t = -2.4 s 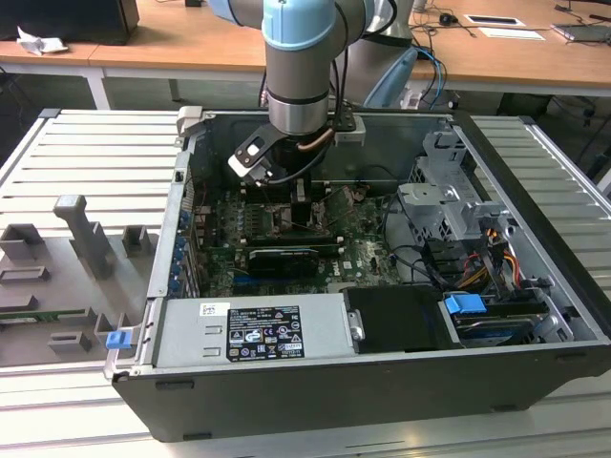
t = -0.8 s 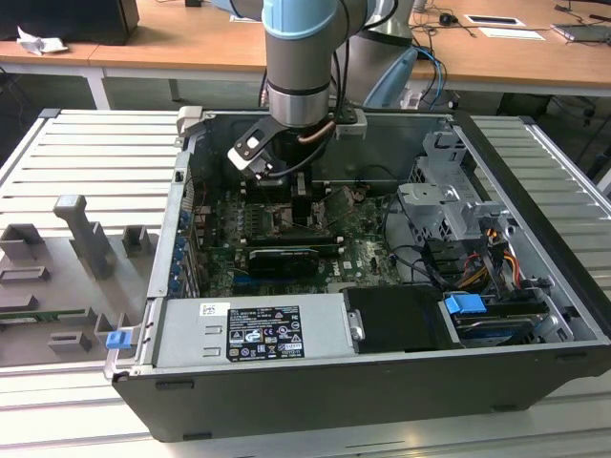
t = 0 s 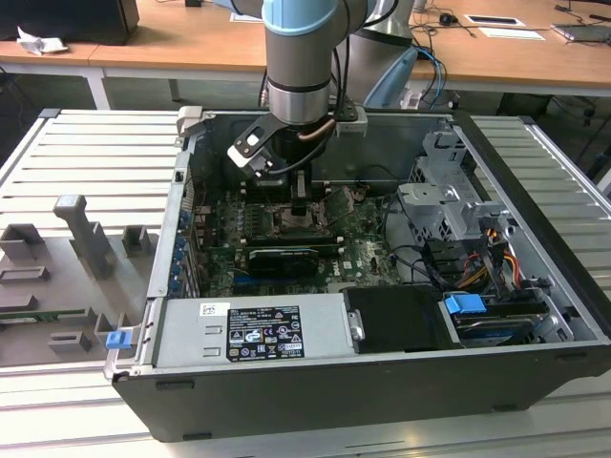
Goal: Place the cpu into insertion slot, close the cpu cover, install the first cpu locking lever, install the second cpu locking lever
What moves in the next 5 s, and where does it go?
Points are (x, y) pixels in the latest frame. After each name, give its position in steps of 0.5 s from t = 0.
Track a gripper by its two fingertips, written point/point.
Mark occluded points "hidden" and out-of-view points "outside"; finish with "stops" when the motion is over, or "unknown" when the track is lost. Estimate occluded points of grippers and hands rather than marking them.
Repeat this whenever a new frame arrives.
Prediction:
gripper: (299, 218)/(299, 217) (299, 217)/(299, 217) (299, 216)/(299, 216) (299, 215)/(299, 215) (299, 215)/(299, 214) (300, 211)/(300, 211) (300, 208)/(300, 208) (305, 208)/(305, 208) (306, 203)/(306, 202) (306, 198)/(306, 198) (310, 198)/(310, 198)

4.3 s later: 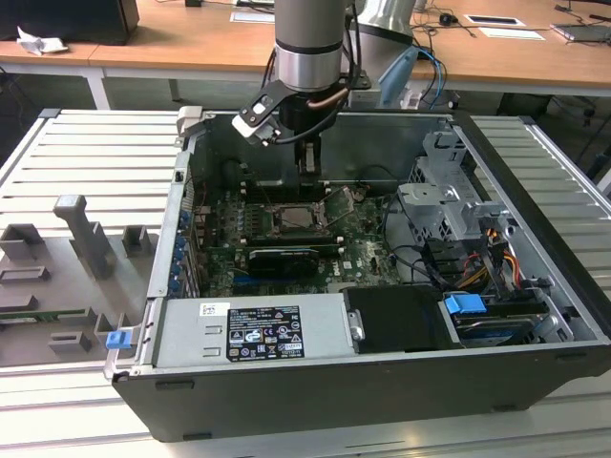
gripper: (306, 198)/(306, 198) (307, 198)/(307, 198) (315, 198)/(315, 198) (325, 198)/(325, 197) (334, 196)/(334, 196) (343, 196)/(343, 196) (348, 197)/(348, 197) (355, 198)/(355, 197) (361, 198)/(361, 198) stops

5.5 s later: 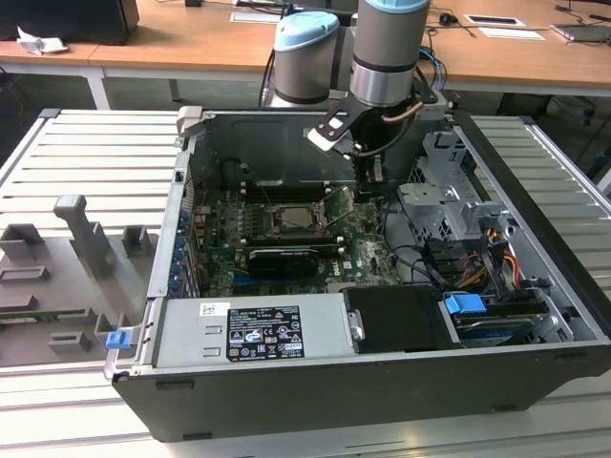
metal CPU socket cover: (335, 207) (333, 206) (331, 205) (329, 204) (329, 203) (327, 203) (326, 203) (322, 202) (314, 204) (304, 207) (301, 210)
gripper: (361, 204)/(361, 204) (354, 204)/(354, 204) (351, 204)/(350, 204) (348, 204)/(348, 204) (345, 205)/(345, 204) (343, 205)/(343, 204) (340, 205)/(340, 204) (334, 205)/(334, 205) (325, 207)/(325, 207) (320, 212)/(320, 211) (308, 213)/(308, 213)

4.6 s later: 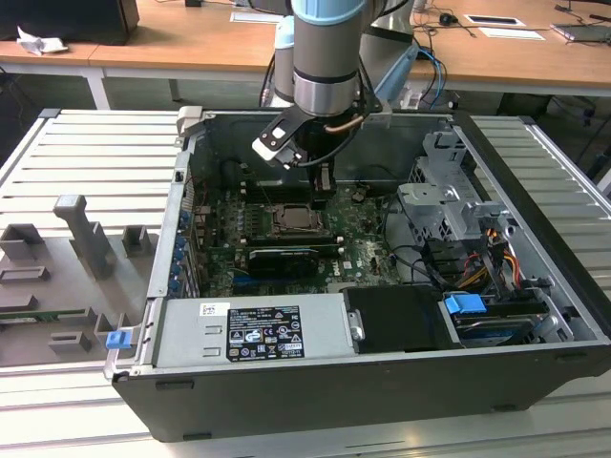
gripper: (318, 212)/(318, 212) (306, 214)/(306, 214) (298, 217)/(298, 217) (293, 218)/(293, 218) (288, 221)/(288, 221) (288, 222)/(288, 222) (290, 219)/(290, 218) (298, 218)/(298, 218) stops

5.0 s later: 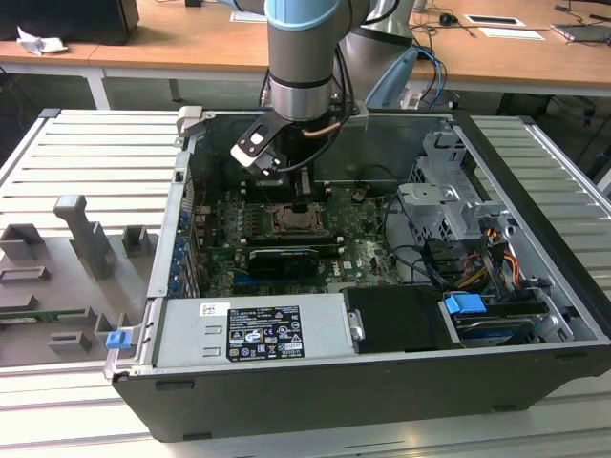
gripper: (300, 215)/(300, 215) (300, 213)/(300, 213) (300, 211)/(300, 211) (301, 205)/(301, 204) (301, 196)/(301, 196) (302, 191)/(302, 190) stops

